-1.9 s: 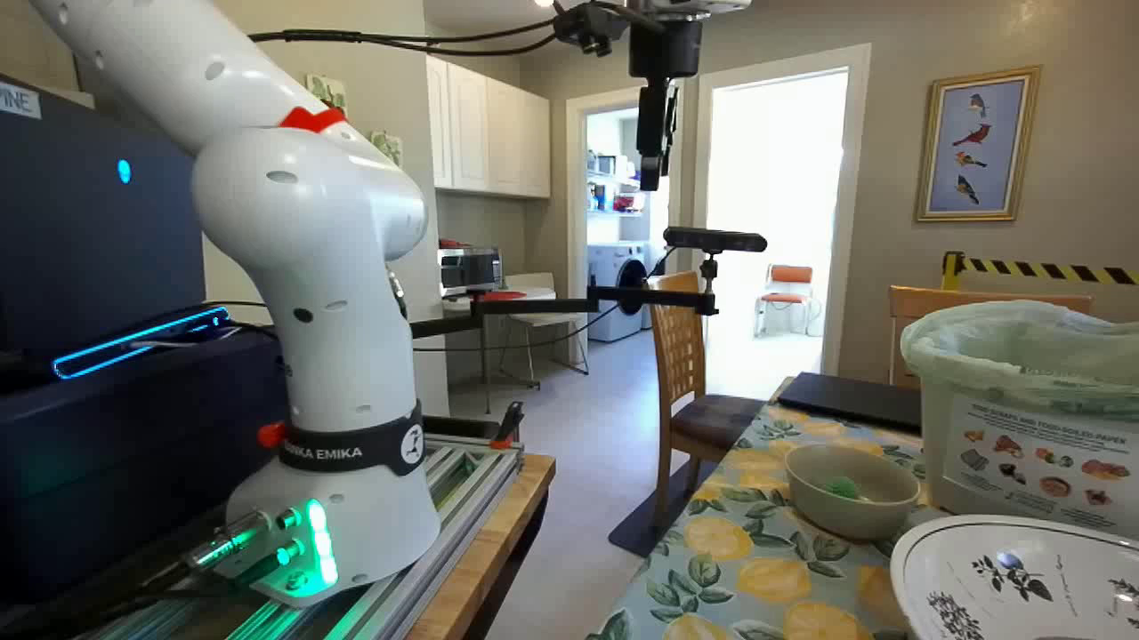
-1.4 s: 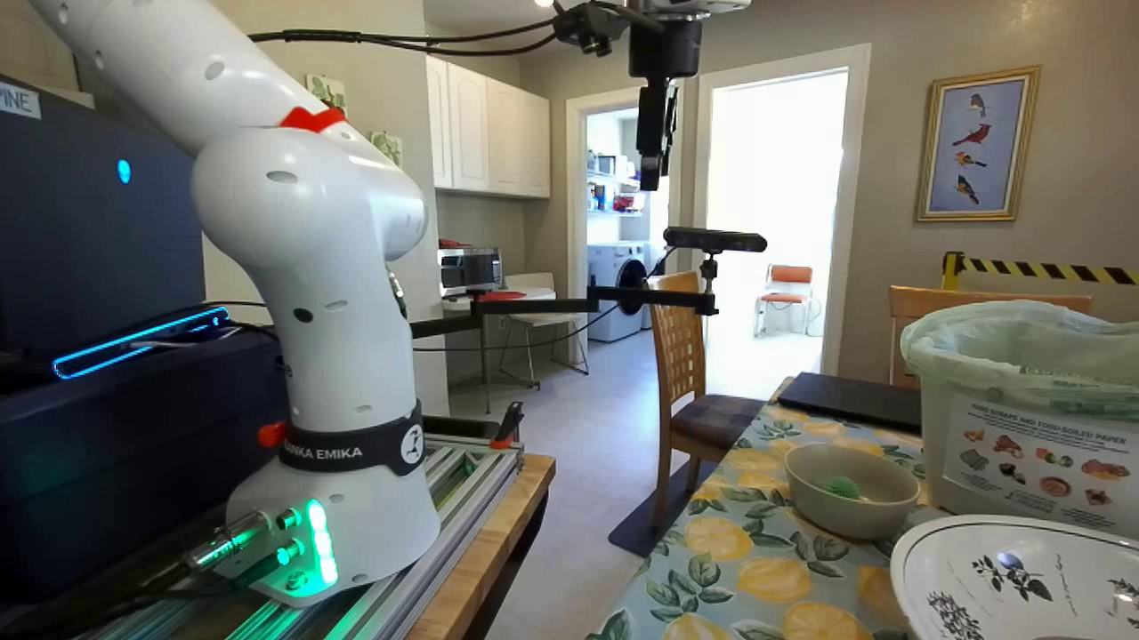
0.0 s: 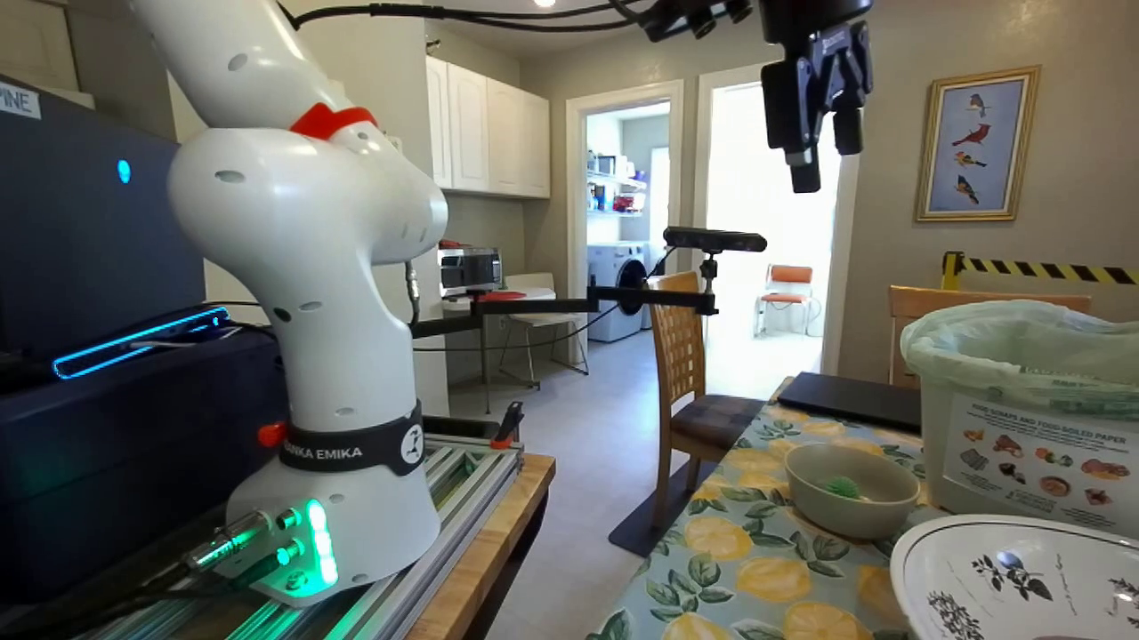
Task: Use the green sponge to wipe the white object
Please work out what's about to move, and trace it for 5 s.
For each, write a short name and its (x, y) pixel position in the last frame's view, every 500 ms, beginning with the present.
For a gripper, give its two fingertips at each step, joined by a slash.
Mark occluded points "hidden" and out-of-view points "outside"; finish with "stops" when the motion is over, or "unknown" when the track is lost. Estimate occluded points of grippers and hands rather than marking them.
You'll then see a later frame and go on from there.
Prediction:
gripper: (812, 190)/(850, 155) (883, 188)/(938, 151) (865, 197)/(918, 162) (891, 260)/(973, 216) (969, 405)/(1119, 345) (943, 549)/(1095, 491) (929, 544)/(1074, 490) outside/(1090, 612) outside outside outside

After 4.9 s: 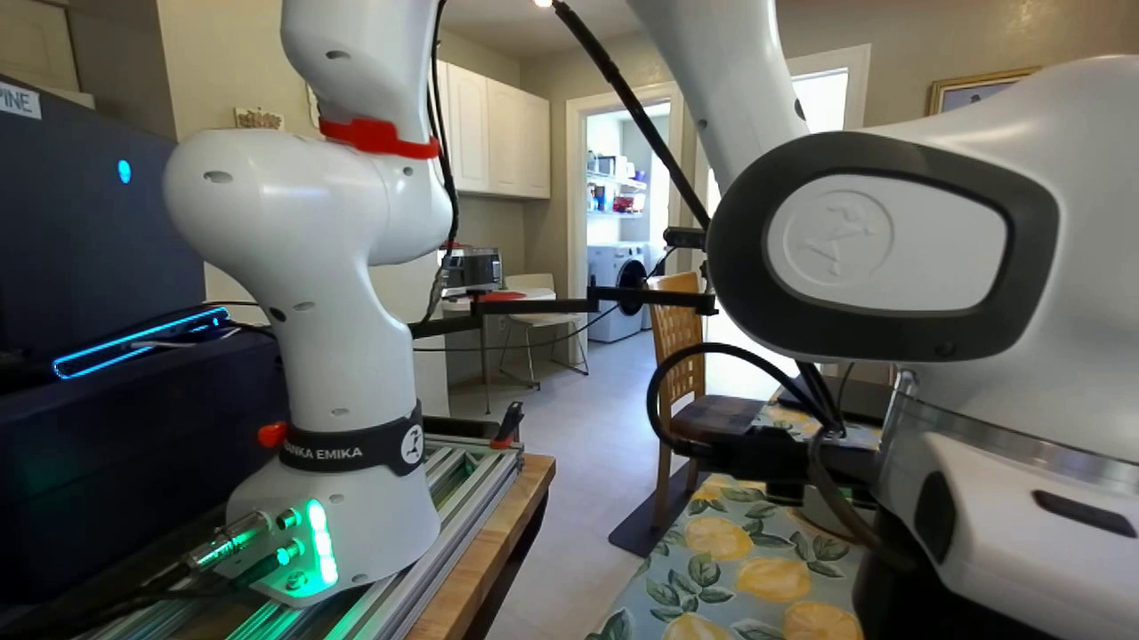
gripper: outside outside outside outside outside outside outside outside (824, 579)/(832, 577) (786, 532)/(793, 531) (791, 533)/(798, 532)

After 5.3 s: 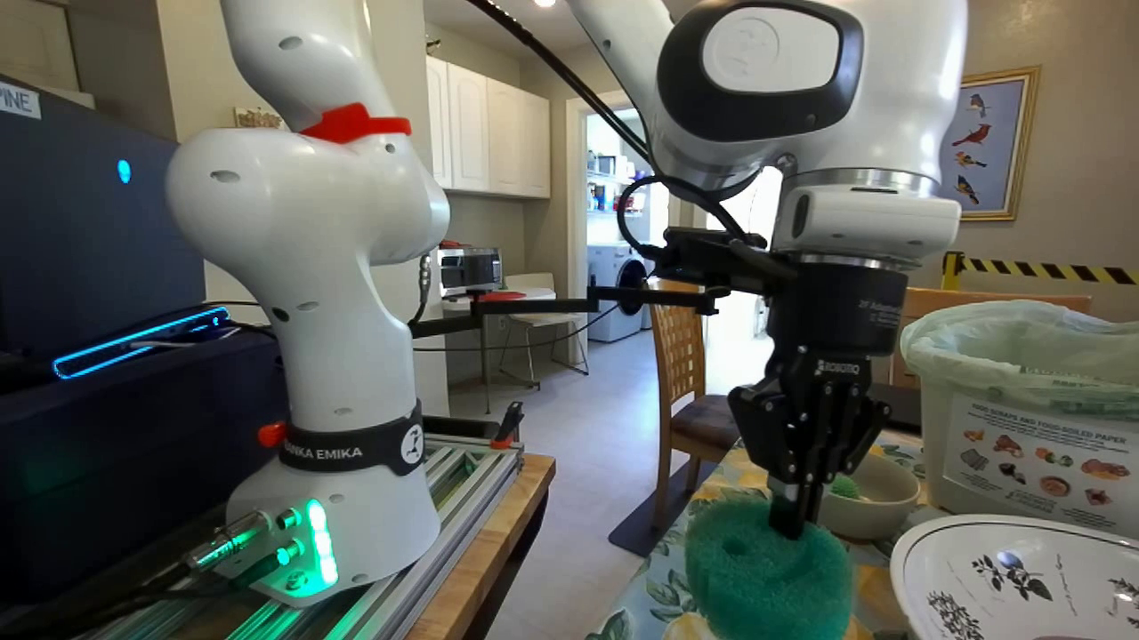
green round sponge: (769, 572) (769, 572) (769, 552) (773, 486) (791, 464) (809, 442) (820, 426) (819, 420) (823, 422) (837, 445) (847, 462)
gripper: (791, 534)/(798, 533) (791, 534)/(798, 533) (791, 524)/(798, 523) (784, 444)/(788, 443) (829, 394)/(832, 393) (829, 399)/(831, 398) (827, 402)/(830, 401) (815, 395)/(817, 395) (830, 396)/(831, 395) (849, 420)/(850, 418) (846, 438)/(847, 437)

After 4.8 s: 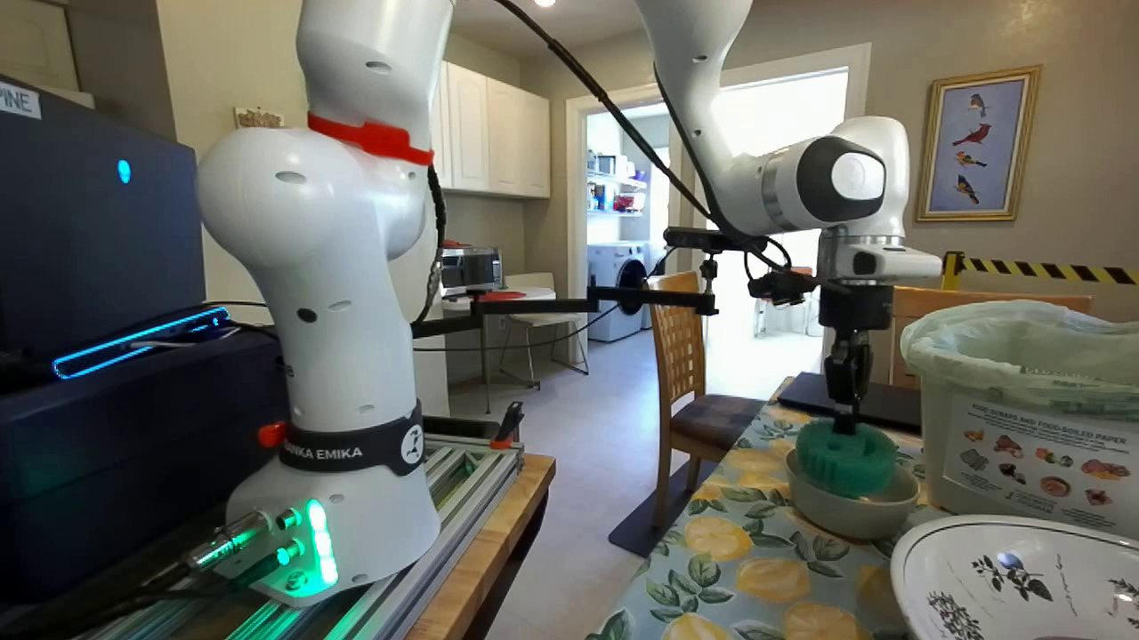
green round sponge: (845, 459) (849, 468) (852, 477) (855, 481) (852, 479) (859, 481) (870, 485) (874, 487) (863, 487) (856, 482) (876, 485)
gripper: (848, 433)/(849, 431) (847, 440)/(848, 439) (853, 452)/(854, 450) (860, 463)/(861, 462) (854, 456)/(855, 454) (856, 459)/(856, 457) (873, 465)/(873, 463) (877, 469)/(877, 467) (864, 468)/(864, 466) (855, 459)/(855, 457) (877, 465)/(877, 464)

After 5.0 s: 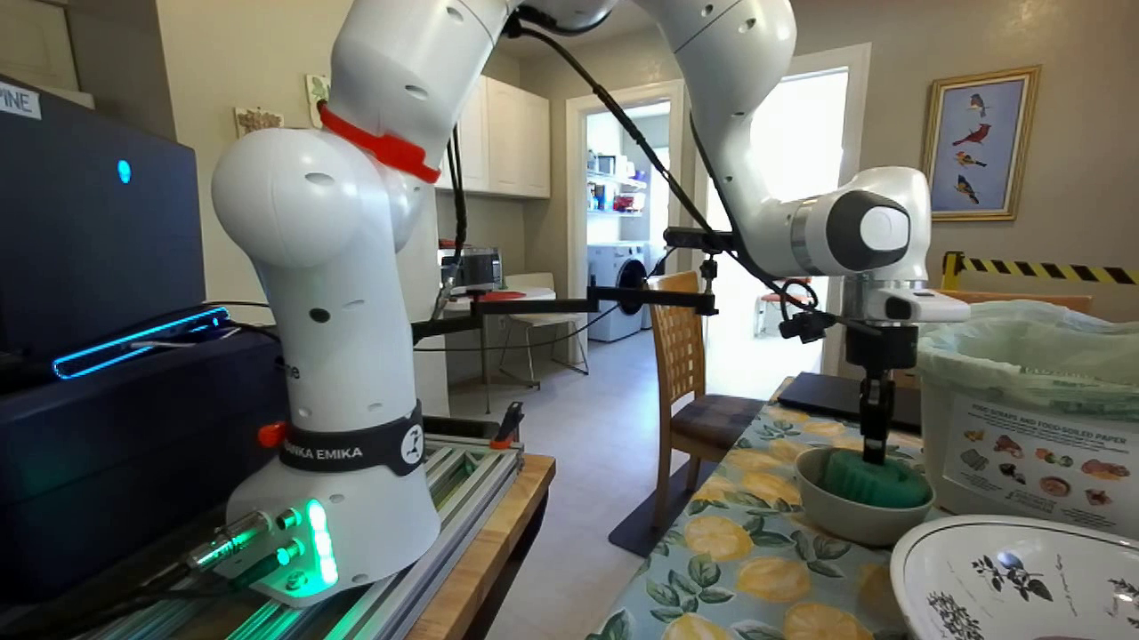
green round sponge: (876, 485) (886, 497) (861, 491) (840, 472) (874, 473) (878, 490) (860, 487) (852, 481) (872, 476) (882, 476) (919, 448)
gripper: (877, 465)/(877, 464) (888, 480)/(889, 478) (860, 469)/(861, 467) (838, 450)/(839, 448) (874, 452)/(874, 450) (878, 468)/(879, 467) (857, 464)/(858, 462) (849, 457)/(849, 455) (872, 453)/(872, 451) (878, 455)/(879, 453) (909, 429)/(909, 427)

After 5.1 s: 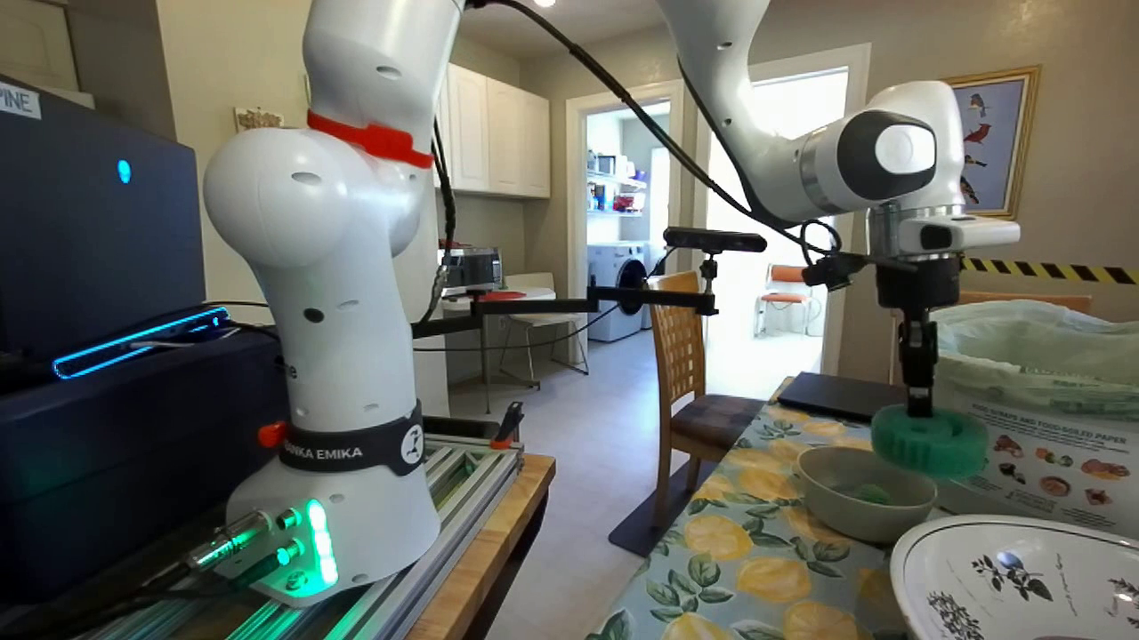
green round sponge: (929, 441) (964, 458) (999, 474) (1023, 526) (1045, 584) (1057, 615) hidden hidden hidden hidden hidden
gripper: (925, 417)/(925, 415) (955, 406)/(955, 405) (996, 434)/(996, 433) (998, 448)/(999, 446) (1069, 511)/(1072, 509) outside/(1066, 638) outside outside outside outside outside

